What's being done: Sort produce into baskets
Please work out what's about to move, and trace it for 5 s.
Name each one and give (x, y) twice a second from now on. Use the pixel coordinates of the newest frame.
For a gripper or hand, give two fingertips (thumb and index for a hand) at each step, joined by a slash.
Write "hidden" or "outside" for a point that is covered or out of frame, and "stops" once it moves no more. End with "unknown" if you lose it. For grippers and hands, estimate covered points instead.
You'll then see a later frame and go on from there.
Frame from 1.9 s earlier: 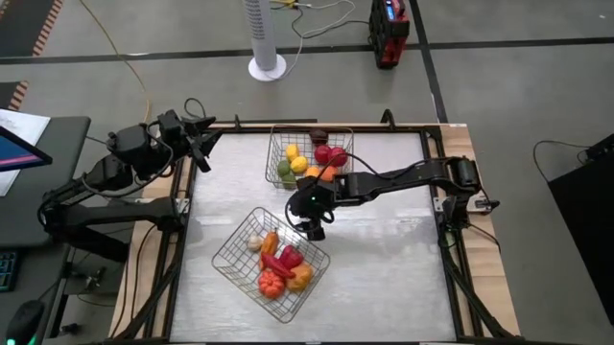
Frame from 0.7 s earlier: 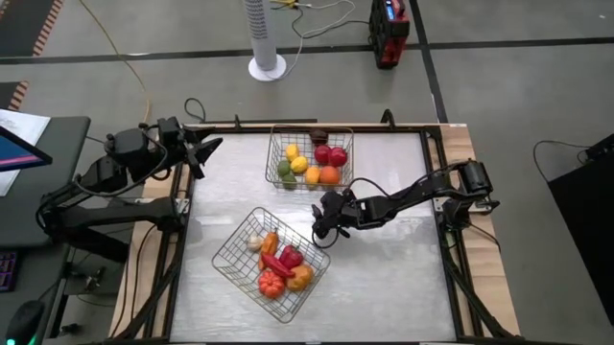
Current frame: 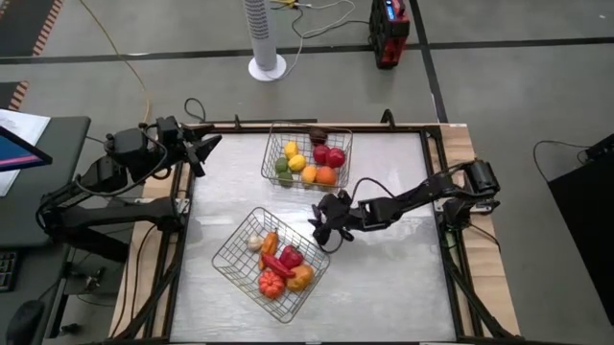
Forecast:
small dark eggplant: (317, 212) (317, 212) (317, 212) (317, 212) (316, 212) (316, 219) (311, 235) (306, 250) (309, 264) stops
robot's left gripper: (215, 127)/(222, 136) (215, 127)/(222, 136) (214, 125)/(220, 133) (214, 125)/(220, 133) (214, 126)/(221, 134) (214, 126)/(220, 133) (213, 115)/(221, 123) (232, 142)/(234, 153) (240, 159)/(242, 168) (250, 157)/(252, 166) (230, 144)/(233, 153)
robot's right gripper: (309, 219)/(318, 206) (331, 224)/(341, 211) (342, 220)/(352, 209) (315, 218)/(324, 205) (310, 218)/(318, 206) (315, 219)/(317, 216) (318, 224)/(319, 218) (308, 251)/(309, 244) (314, 256)/(318, 239) (322, 190)/(327, 174) (322, 191)/(323, 174)

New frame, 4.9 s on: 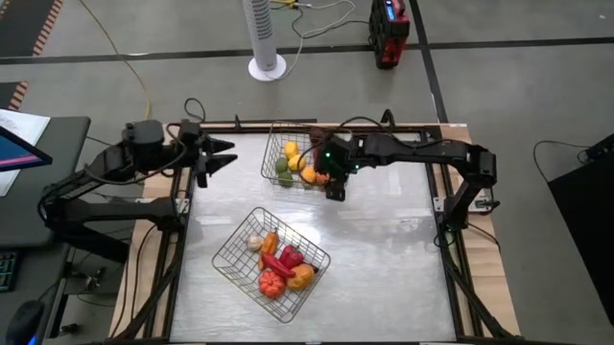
wire basket of fruit: (307, 157) (308, 159) (319, 172) (331, 185) stops
robot's left gripper: (234, 146)/(237, 156) (223, 137)/(227, 148) (223, 136)/(227, 147) (229, 137)/(233, 148) (235, 164)/(237, 174) (244, 172)/(248, 182) (266, 157)/(271, 166) (281, 133)/(288, 139) (273, 129)/(280, 134) (264, 127)/(271, 133) (263, 129)/(270, 135)
robot's right gripper: (323, 185)/(325, 168) (329, 198)/(331, 184) (347, 225)/(344, 214) (350, 237)/(348, 227) (332, 217)/(333, 202) (323, 192)/(329, 178) (324, 153)/(334, 144) (331, 128)/(342, 122) (316, 125)/(327, 119) (312, 137)/(321, 130) (308, 141)/(320, 131)

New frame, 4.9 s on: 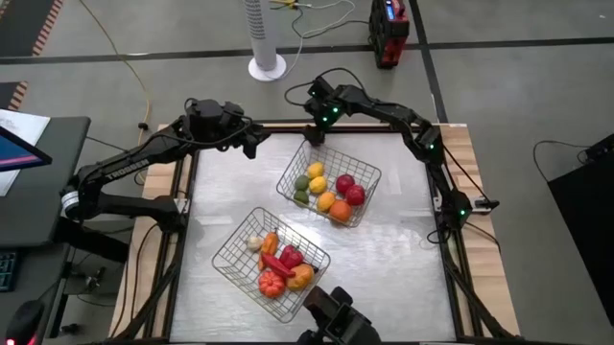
dark purple round fruit: (317, 137) (325, 139) (334, 142) (341, 143) (351, 146) (354, 146) (354, 139) (343, 148) (325, 178) (316, 193) (314, 193)
robot's left gripper: (263, 128)/(270, 134) (262, 131)/(268, 138) (262, 134)/(268, 140) (262, 134)/(268, 140) (262, 134)/(268, 140) (261, 132)/(268, 138) (261, 132)/(268, 138) (260, 131)/(267, 137) (249, 124)/(256, 130) (243, 129)/(248, 136) (217, 123)/(223, 133)
robot's right gripper: (307, 141)/(317, 132) (313, 138)/(326, 126) (325, 141)/(336, 127) (336, 149)/(346, 135) (346, 150)/(355, 138) (351, 150)/(358, 141) (350, 139)/(358, 129) (340, 138)/(347, 129) (327, 167)/(331, 155) (328, 167)/(334, 156) (325, 125)/(334, 113)

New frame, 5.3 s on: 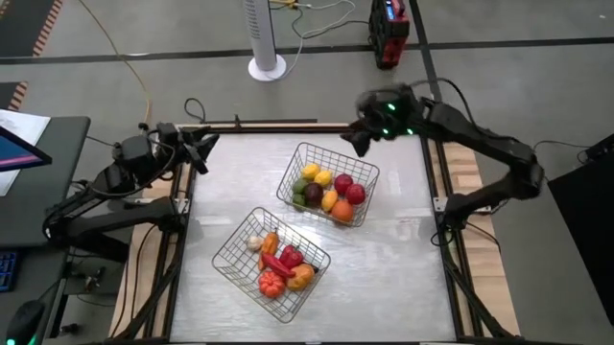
robot's left gripper: (211, 128)/(219, 135) (208, 129)/(217, 134) (201, 122)/(210, 125) (204, 125)/(213, 129) (206, 138)/(216, 143) (202, 149)/(212, 156) stops
robot's right gripper: (339, 135)/(349, 125) (363, 149)/(372, 143) (386, 153)/(394, 149) (395, 157)/(401, 154) (396, 158)/(402, 155) (397, 172)/(399, 167) (406, 187)/(403, 179) (402, 188)/(403, 181) (404, 175)/(410, 167) (387, 181)/(391, 173) (385, 190)/(388, 177)

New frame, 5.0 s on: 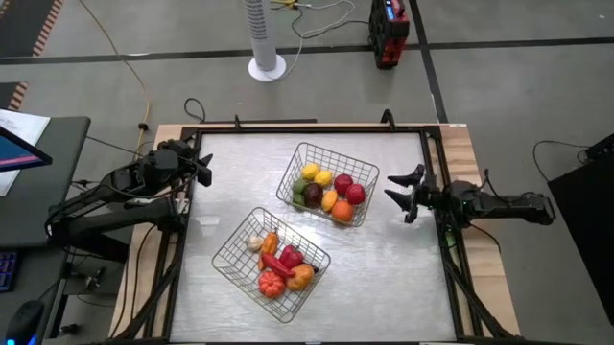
human hand: outside outside outside outside outside outside outside outside (2, 306)/(17, 288) (1, 280)/(10, 257) outside
robot's left gripper: (202, 149)/(212, 155) (202, 149)/(212, 155) (202, 149)/(212, 155) (202, 149)/(212, 155) (231, 169)/(235, 176) (245, 180)/(246, 190) (247, 188)/(248, 200) (246, 195)/(248, 206) stops

